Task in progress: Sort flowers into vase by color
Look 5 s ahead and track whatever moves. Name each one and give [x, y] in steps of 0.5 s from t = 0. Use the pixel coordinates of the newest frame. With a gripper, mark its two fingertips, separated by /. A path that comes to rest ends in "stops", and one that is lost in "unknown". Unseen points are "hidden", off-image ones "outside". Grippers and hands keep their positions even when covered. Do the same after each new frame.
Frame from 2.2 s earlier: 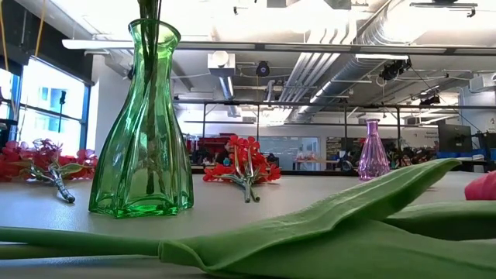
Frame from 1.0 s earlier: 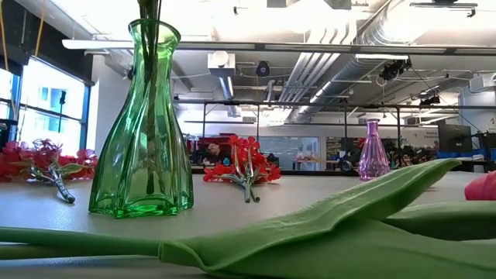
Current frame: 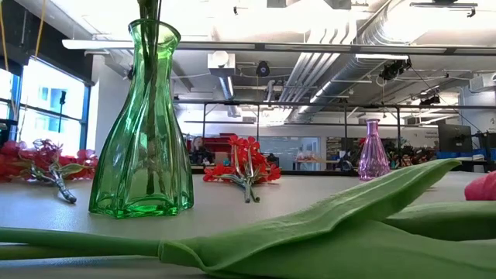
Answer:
flower with thick green stem: hidden hidden hidden hidden [140, 19] [140, 38] [141, 58] [138, 77] [133, 93] [132, 99] [132, 99]
robot's left gripper: outside outside outside outside outside outside outside outside outside outside [173, 9]/outside

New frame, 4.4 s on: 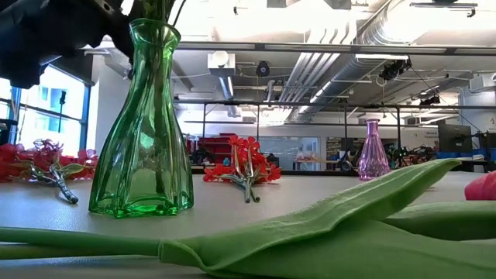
robot's left gripper: outside [177, 2]/outside [146, 43]/[111, 5] [133, 76]/[103, 49] [130, 88]/[111, 58] [116, 95]/[117, 69] [60, 110]/[44, 85] outside outside outside outside
robot's right gripper: outside outside outside outside outside outside outside [357, 81]/[368, 91] [371, 92]/[396, 107] [361, 44]/[400, 61] outside

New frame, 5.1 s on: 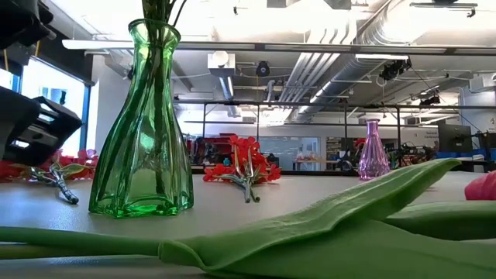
tulip with broad green leaves: [318, 232] [318, 232] [319, 233] [324, 234] [342, 191] [364, 126] hidden hidden hidden hidden hidden

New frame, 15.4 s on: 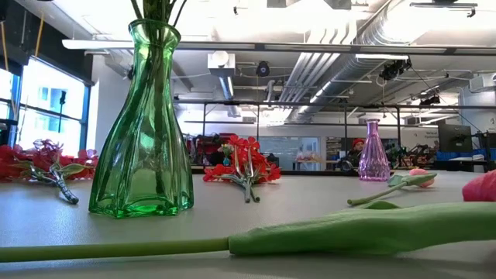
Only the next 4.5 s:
tulip with broad green leaves: [142, 22] [144, 47] [147, 62] [151, 73] [150, 81] [143, 85] stops

